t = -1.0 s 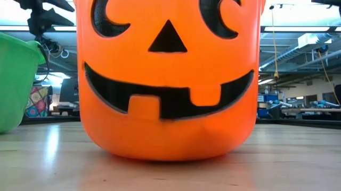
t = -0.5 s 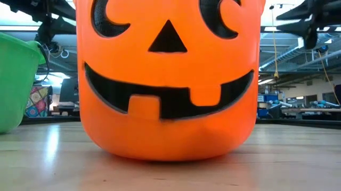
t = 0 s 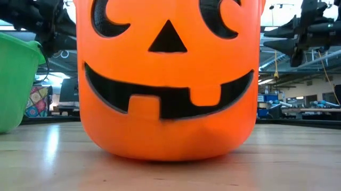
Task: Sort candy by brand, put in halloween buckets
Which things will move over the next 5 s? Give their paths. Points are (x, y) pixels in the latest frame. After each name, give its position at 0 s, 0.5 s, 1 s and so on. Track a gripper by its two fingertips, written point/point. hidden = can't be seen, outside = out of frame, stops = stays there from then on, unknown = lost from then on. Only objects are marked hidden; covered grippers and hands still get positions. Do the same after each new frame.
left gripper: (85, 35)/(85, 46) (75, 37)/(76, 49) (71, 39)/(77, 54) (55, 21)/(69, 41) (79, 33)/(82, 50) (97, 56)/(96, 71) (103, 64)/(101, 76) (105, 65)/(104, 75) (107, 65)/(106, 72) (106, 62)/(105, 67) (99, 52)/(99, 57)
right gripper: (263, 34)/(263, 44) (261, 42)/(260, 51) (263, 34)/(260, 44) (268, 22)/(263, 32) (261, 37)/(259, 45) (262, 48)/(264, 54) (261, 45)/(258, 52) (260, 48)/(257, 56) (258, 51)/(256, 59) (258, 56)/(257, 64) (258, 56)/(257, 64)

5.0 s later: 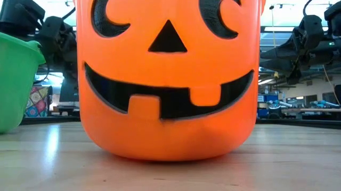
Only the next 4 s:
left gripper: (99, 52)/(99, 57) (91, 46)/(93, 56) (85, 41)/(88, 54) (85, 39)/(89, 54) (85, 32)/(89, 51) stops

